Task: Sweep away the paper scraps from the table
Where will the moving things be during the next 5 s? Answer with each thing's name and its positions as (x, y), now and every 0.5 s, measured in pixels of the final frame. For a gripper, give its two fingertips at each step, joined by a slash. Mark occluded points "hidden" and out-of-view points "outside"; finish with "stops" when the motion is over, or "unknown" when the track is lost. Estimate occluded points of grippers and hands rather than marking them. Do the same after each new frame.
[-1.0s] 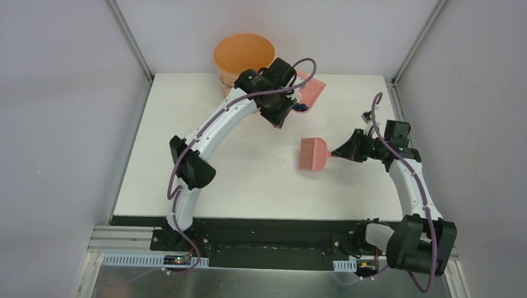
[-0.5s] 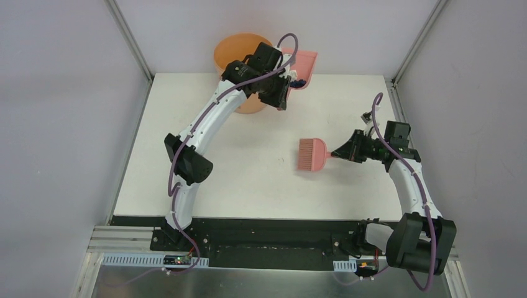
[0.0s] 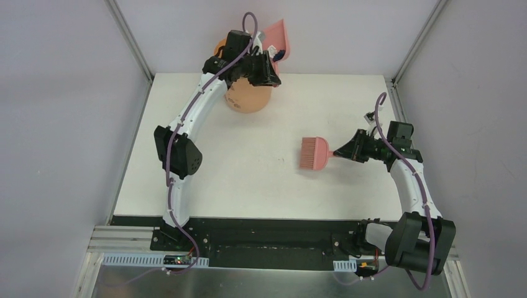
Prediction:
pink dustpan: (275, 46) (265, 42) (257, 36) (256, 33) (259, 39) (254, 59) (251, 97) (252, 145) (252, 160) (255, 166) (258, 169)
pink hand brush: (316, 154) (317, 153) (317, 153) (317, 153) (317, 153) (317, 153) (315, 155) (309, 160) (301, 177) (299, 185) (294, 189)
robot's left gripper: (277, 82)/(281, 81) (283, 64)/(284, 60) (274, 50)/(271, 47) (275, 49)/(272, 46) (276, 67)/(276, 64) (261, 89)/(264, 87) (248, 127)/(252, 127) (230, 171)/(235, 174) (229, 182)/(233, 185) (234, 186)/(239, 189) (237, 191)/(242, 193)
robot's right gripper: (335, 152)/(335, 152) (335, 152)/(336, 152) (336, 152)/(336, 152) (336, 152)/(336, 152) (336, 152)/(336, 152) (336, 152)/(336, 152) (335, 153)/(335, 153) (329, 154)/(329, 155) (317, 169)/(318, 169) (317, 173)/(318, 174) (308, 175)/(309, 176)

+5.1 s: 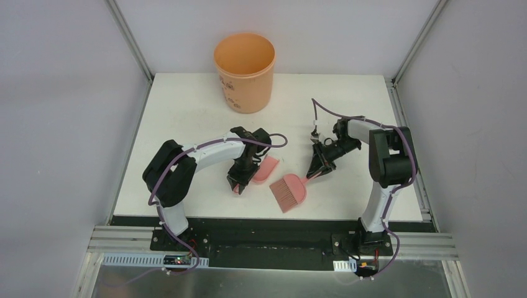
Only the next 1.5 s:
robot's left gripper: (236, 189)/(240, 192) (236, 189)/(242, 193) (235, 185)/(243, 191) (213, 157)/(233, 167)
robot's right gripper: (307, 176)/(309, 177) (308, 176)/(312, 179) (311, 173)/(324, 175) (331, 155)/(350, 155)

